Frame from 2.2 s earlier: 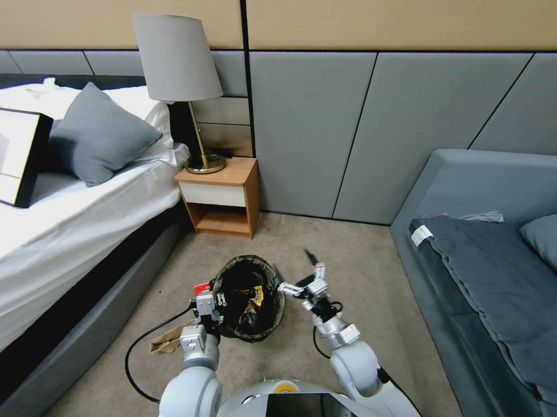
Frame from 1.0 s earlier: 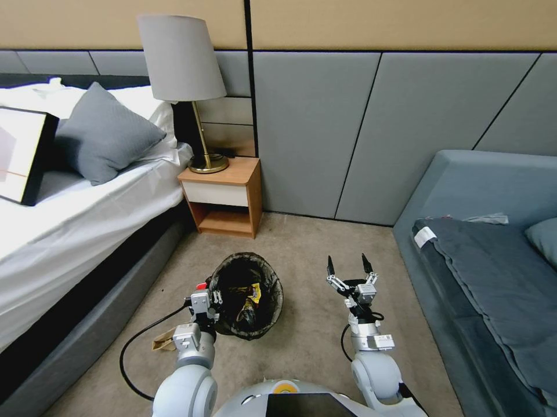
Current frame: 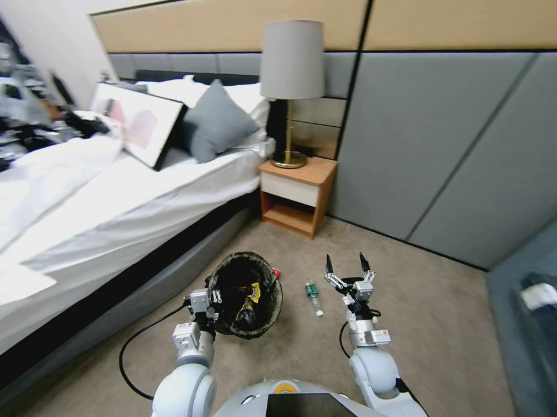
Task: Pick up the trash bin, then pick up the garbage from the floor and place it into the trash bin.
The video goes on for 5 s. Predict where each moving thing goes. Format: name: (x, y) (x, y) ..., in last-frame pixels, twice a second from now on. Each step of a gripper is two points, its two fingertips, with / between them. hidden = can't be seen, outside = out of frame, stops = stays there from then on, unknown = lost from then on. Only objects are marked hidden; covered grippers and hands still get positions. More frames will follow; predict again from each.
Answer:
green-labelled plastic bottle: (313, 298) (345, 307) (350, 309) (352, 309) (352, 309) (352, 309) (353, 309) (353, 309) (354, 309) (347, 287) (317, 284)
crushed red and white paper cup: (267, 274) (299, 275) (305, 275) stops
robot's right gripper: (359, 254)/(327, 256) (358, 252)/(326, 254) (360, 249)/(328, 252) (364, 253)/(336, 253) (362, 275)/(338, 276) (359, 296)/(337, 297) (364, 304)/(342, 305) (359, 306)/(345, 306) (355, 306)/(348, 306) (346, 276)/(339, 277) (289, 243)/(281, 249)

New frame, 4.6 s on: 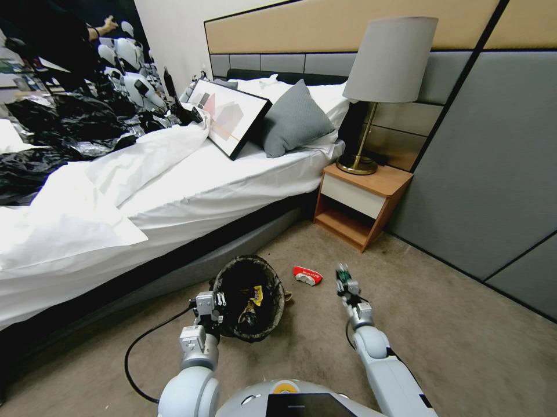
green-labelled plastic bottle: (346, 281) (310, 284) (274, 287) (262, 288) (264, 294) (262, 304) (260, 304) (257, 303) stops
robot's right gripper: (338, 264)/(331, 265) (278, 249)/(270, 256) (249, 277)/(242, 285) (257, 278)/(250, 284) (264, 276)/(250, 289) (269, 274)/(247, 296) (288, 247)/(259, 264) (350, 239)/(315, 246) (354, 254)/(322, 258) stops

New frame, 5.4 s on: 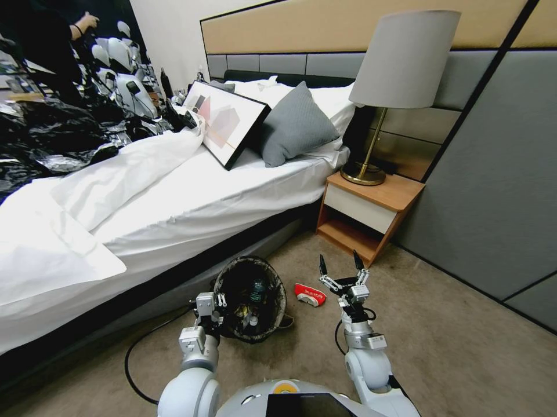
crushed red and white paper cup: (310, 295) (310, 295) (310, 295) (310, 295) (310, 295) (310, 295) (310, 295) (310, 295) (310, 295) (305, 292) (291, 283)
robot's right gripper: (352, 252)/(320, 257) (352, 250)/(320, 255) (347, 249)/(316, 256) (315, 273)/(294, 289) (307, 300)/(293, 322) (315, 299)/(302, 318) (321, 292)/(307, 307) (319, 291)/(307, 304) (316, 296)/(311, 300) (315, 297)/(315, 297) (314, 281)/(314, 281)

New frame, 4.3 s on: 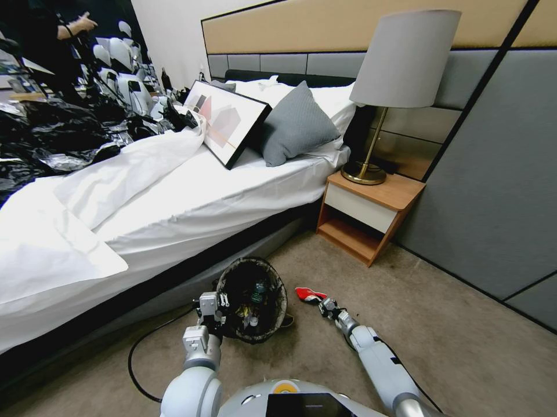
crushed red and white paper cup: (311, 295) (296, 286) (282, 277) (268, 268) (256, 283) (244, 297) (247, 293) (249, 303) (254, 308) stops
robot's right gripper: (315, 297)/(314, 298) (315, 291)/(315, 292) (309, 258)/(309, 258) (268, 278)/(268, 278) (246, 305)/(245, 306) (251, 299)/(251, 299) (261, 289)/(253, 301) (266, 286)/(248, 314) (270, 282)/(251, 314) (281, 273)/(261, 305) (339, 242)/(305, 255)

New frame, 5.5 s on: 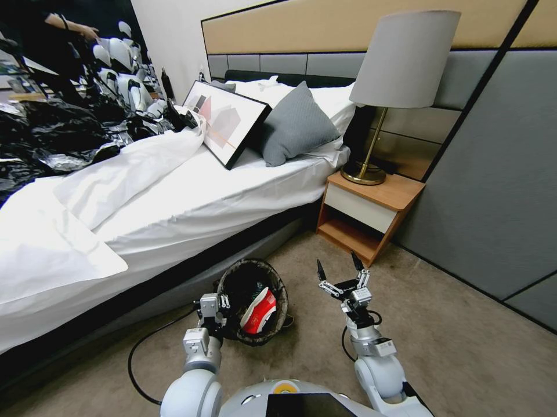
brown paper bag: (268, 320) (271, 320) (287, 319) (313, 323) (327, 327) (331, 328) (335, 330) (335, 330) (336, 328) (340, 324) (341, 323)
robot's right gripper: (350, 253)/(317, 262) (351, 252)/(318, 260) (349, 252)/(317, 260) (347, 252)/(315, 260) (346, 249)/(314, 258) (347, 248)/(315, 258) (337, 291)/(314, 305) (343, 316)/(324, 333) (352, 319)/(334, 334) (345, 318)/(333, 327) (339, 321)/(337, 323)

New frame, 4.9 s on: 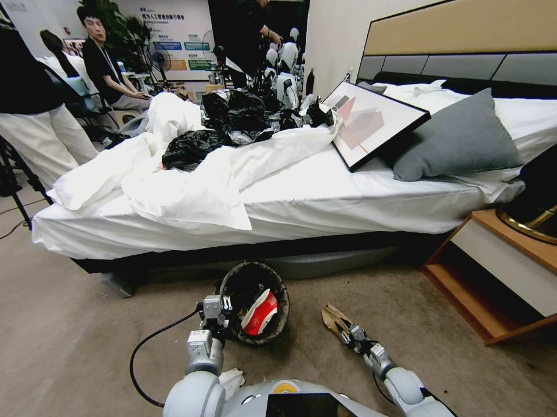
brown paper bag: (340, 324) (344, 320) (329, 285) (294, 274) (261, 286) (265, 289) (267, 301) (267, 305) (267, 308) stops
robot's right gripper: (340, 320)/(335, 324) (338, 320)/(338, 320) (323, 285)/(323, 285) (280, 270)/(280, 270) (256, 297)/(256, 297) (260, 298)/(260, 298) (263, 301)/(257, 307) (271, 300)/(253, 322) (273, 294)/(251, 323) (272, 296)/(250, 327) (296, 273)/(270, 296)

